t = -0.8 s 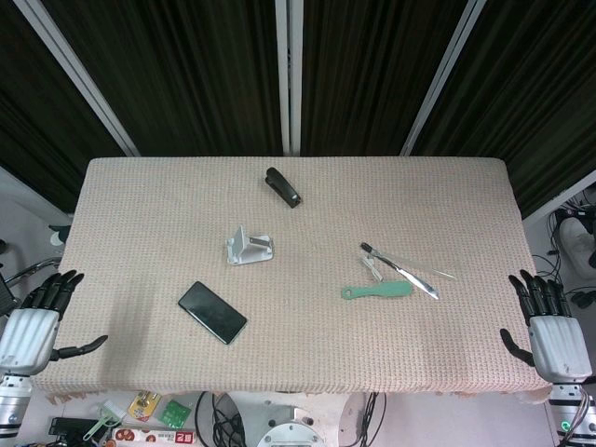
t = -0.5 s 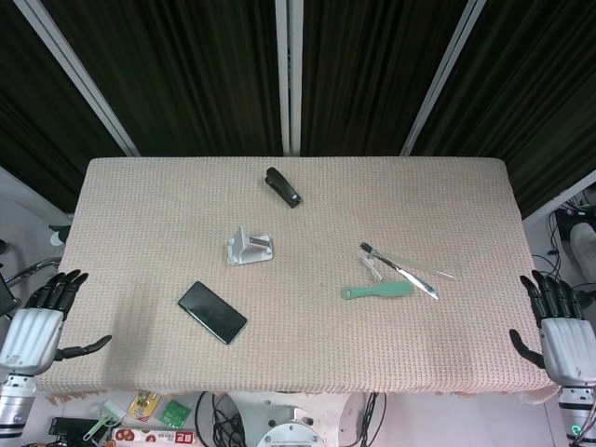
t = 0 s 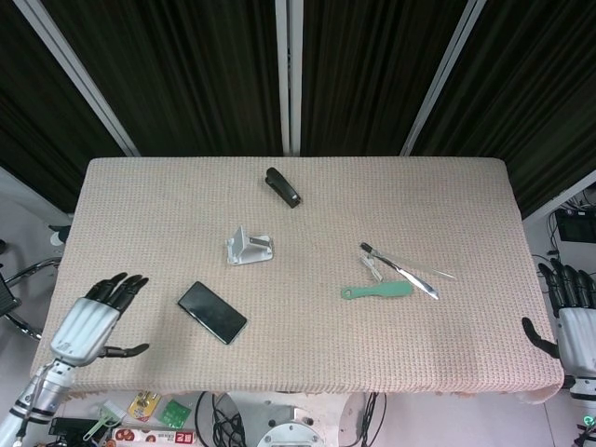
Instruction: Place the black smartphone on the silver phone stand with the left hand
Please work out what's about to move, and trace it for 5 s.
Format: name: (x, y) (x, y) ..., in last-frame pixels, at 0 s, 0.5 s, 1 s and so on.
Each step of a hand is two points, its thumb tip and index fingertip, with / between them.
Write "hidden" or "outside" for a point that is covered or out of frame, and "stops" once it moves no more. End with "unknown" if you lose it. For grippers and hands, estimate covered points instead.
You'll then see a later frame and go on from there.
black smartphone: (212, 313) (212, 313) (212, 313) (212, 313) (211, 314) (211, 315) (208, 308) (195, 290) (193, 259) (226, 239) (233, 235)
left robot hand: (148, 345)/(148, 278) (222, 359)/(245, 302) (219, 350)/(247, 299) (214, 343)/(243, 302) (210, 340)/(238, 306) (212, 341)/(237, 308) (213, 332)/(231, 297) (204, 308)/(212, 273) (205, 273)/(202, 241) (237, 250)/(230, 221) (243, 245)/(236, 217)
right robot hand: (524, 318)/(540, 264) (534, 324)/(552, 270) (535, 324)/(554, 270) (534, 325)/(552, 270) (535, 326)/(552, 271) (534, 326)/(552, 272) (535, 327)/(552, 272) (533, 326)/(549, 271) (530, 325)/(547, 270) (536, 327)/(555, 272) (539, 328)/(557, 272)

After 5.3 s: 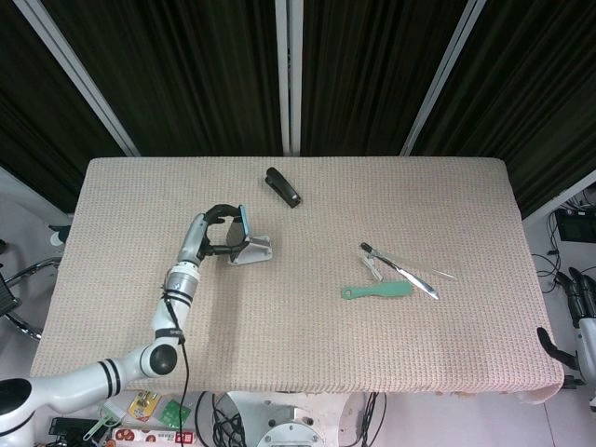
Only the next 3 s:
left robot hand: (248, 242)/(240, 214) (247, 245)/(239, 218) (247, 245)/(239, 217) (248, 245)/(240, 216) (249, 247)/(242, 213) (247, 248)/(240, 205) (221, 262)/(207, 206)

